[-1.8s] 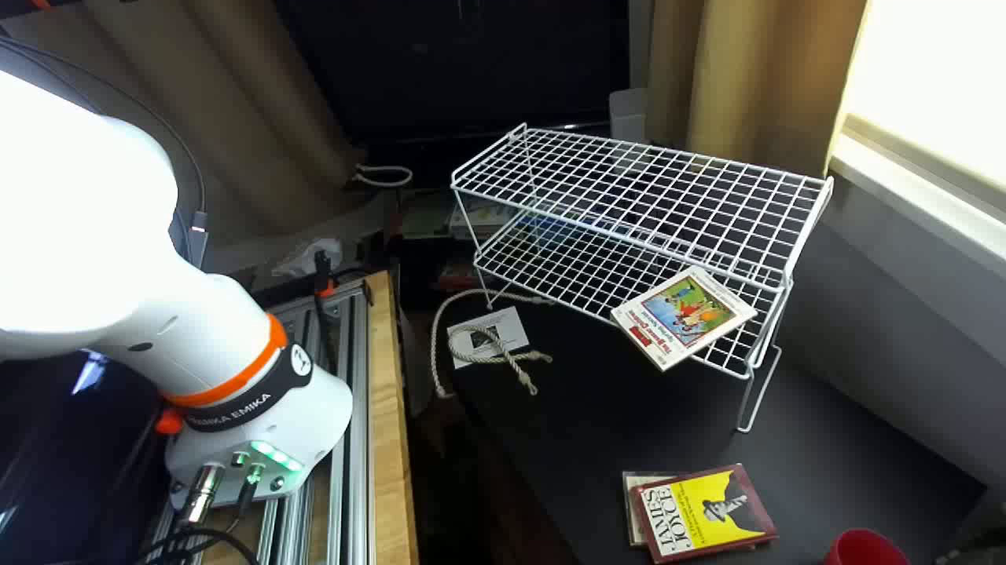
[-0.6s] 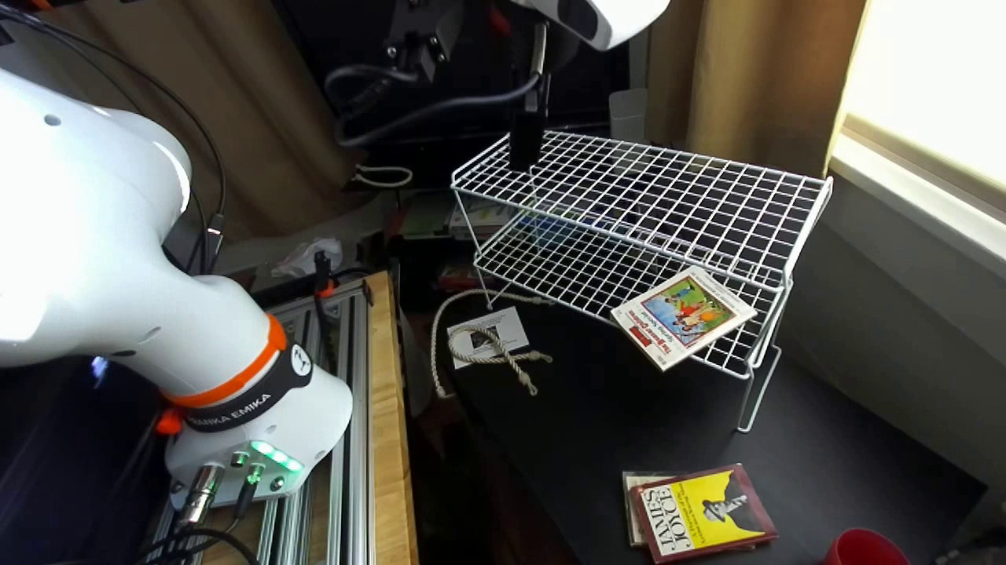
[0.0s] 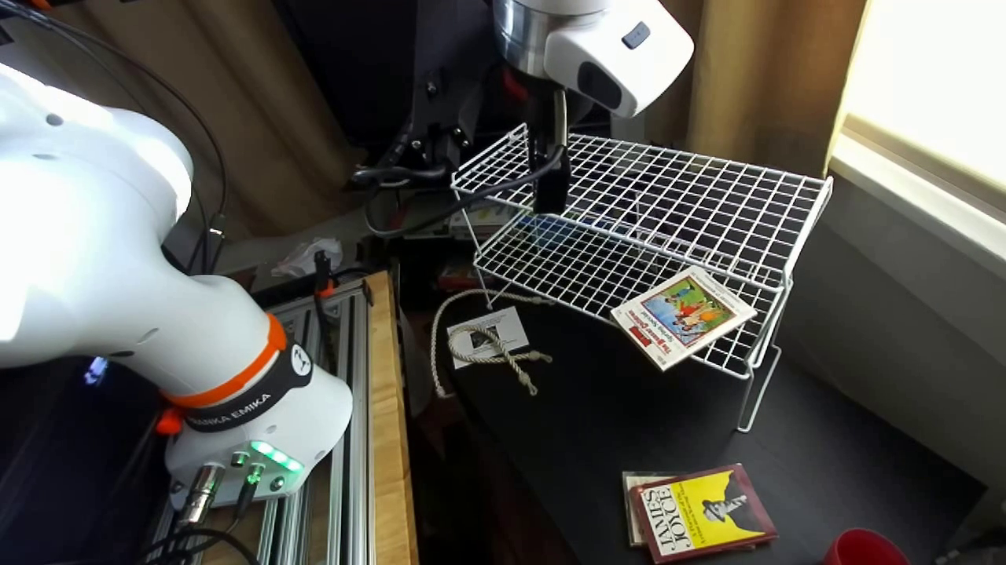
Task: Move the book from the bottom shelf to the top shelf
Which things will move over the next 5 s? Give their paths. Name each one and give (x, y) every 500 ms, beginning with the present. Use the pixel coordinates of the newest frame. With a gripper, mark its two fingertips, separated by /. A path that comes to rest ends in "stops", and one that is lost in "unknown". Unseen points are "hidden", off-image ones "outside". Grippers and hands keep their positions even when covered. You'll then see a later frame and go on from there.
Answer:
white illustrated paperback book: (684, 317) (684, 317) (684, 317) (684, 317) (684, 317) (684, 317) (684, 317) (684, 317) (683, 316) (679, 314) (662, 314)
gripper: (543, 211)/(537, 145) (565, 276)/(573, 204) (630, 374)/(630, 298) (651, 404)/(645, 332) (658, 411)/(649, 340) (673, 412)/(652, 352) (677, 402)/(655, 347) (675, 392)/(650, 342) (658, 376)/(646, 353) (655, 363)/(651, 355) (649, 357)/(644, 349)

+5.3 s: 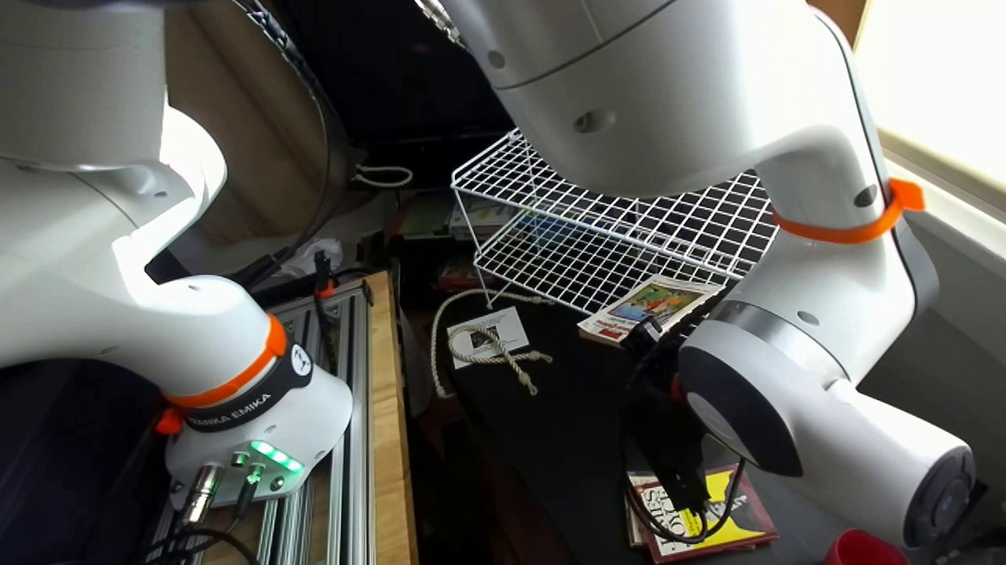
white illustrated paperback book: (651, 314) (629, 311) (603, 309) (557, 318) (544, 302) (531, 286) (556, 355) (601, 466) stops
gripper: (628, 353)/(624, 345) (604, 352)/(599, 343) (588, 344)/(583, 336) (542, 362)/(537, 354) (501, 365)/(494, 357) (508, 346)/(499, 340) (554, 283)/(545, 276) (628, 236)/(620, 228) (664, 262)/(658, 253) (673, 366)/(644, 322) (658, 443)/(619, 386)

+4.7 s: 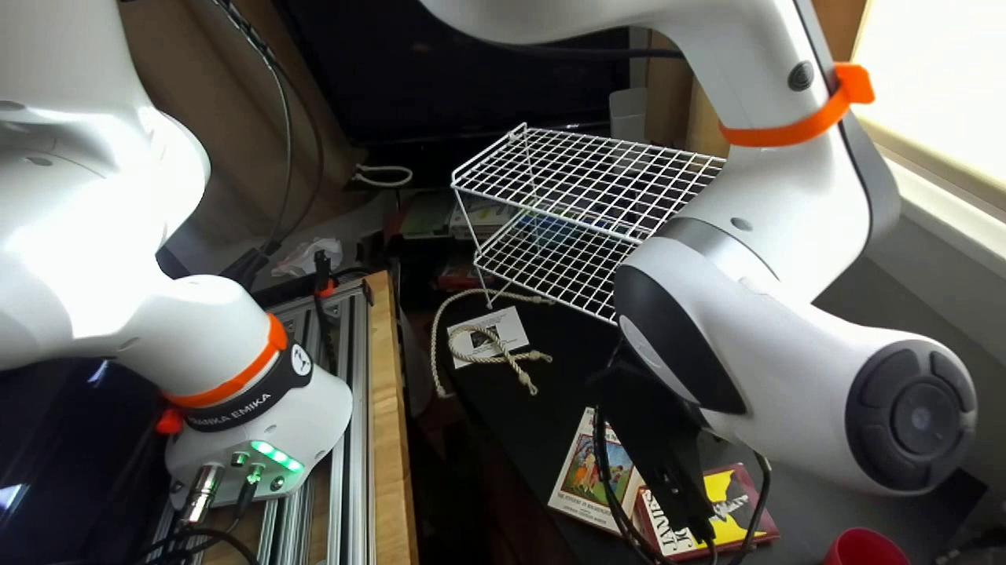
white illustrated paperback book: (602, 472) (602, 472) (602, 472) (602, 472) (597, 471) (593, 469) (593, 466) (596, 464) (597, 461) (586, 440) (573, 422)
gripper: (670, 397)/(634, 343) (653, 460)/(614, 405) (645, 473)/(602, 423) (645, 473)/(599, 437) (643, 476)/(605, 449) (630, 486)/(619, 477) (628, 479)/(627, 477) (623, 462)/(622, 461) (616, 441)/(614, 440) (607, 413)/(605, 412) (584, 394)/(582, 393)

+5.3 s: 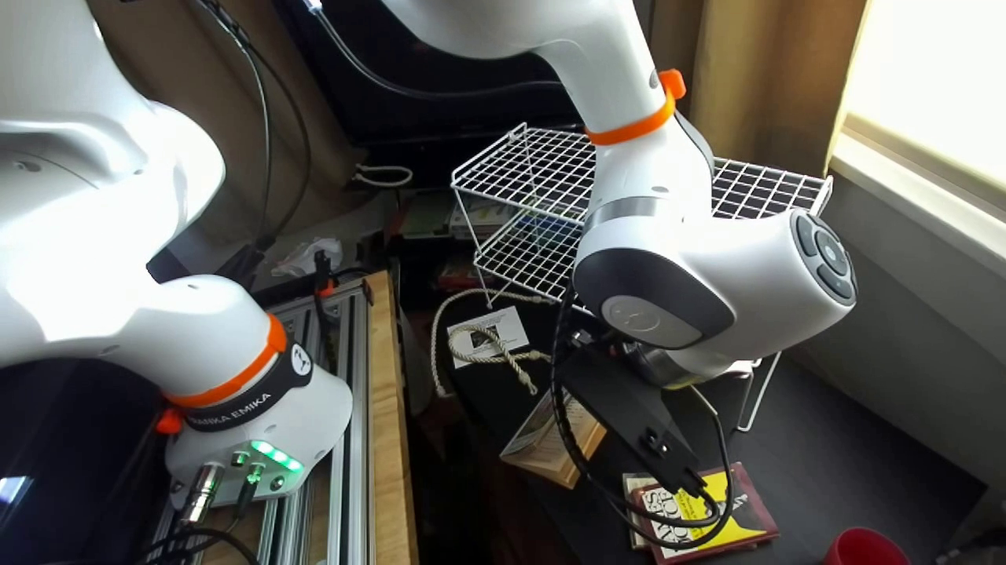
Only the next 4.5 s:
white illustrated paperback book: (561, 424) (564, 429) (564, 430) (563, 410) (578, 362) (652, 279) (691, 232) (730, 184) (724, 221) (719, 208)
gripper: (576, 395)/(574, 393) (577, 397)/(575, 395) (580, 393)/(578, 391) (579, 358)/(577, 356) (587, 311)/(584, 309) (651, 222)/(648, 220) (730, 117)/(726, 116) (746, 133)/(744, 132) (744, 157)/(742, 156) (753, 156)/(733, 146)

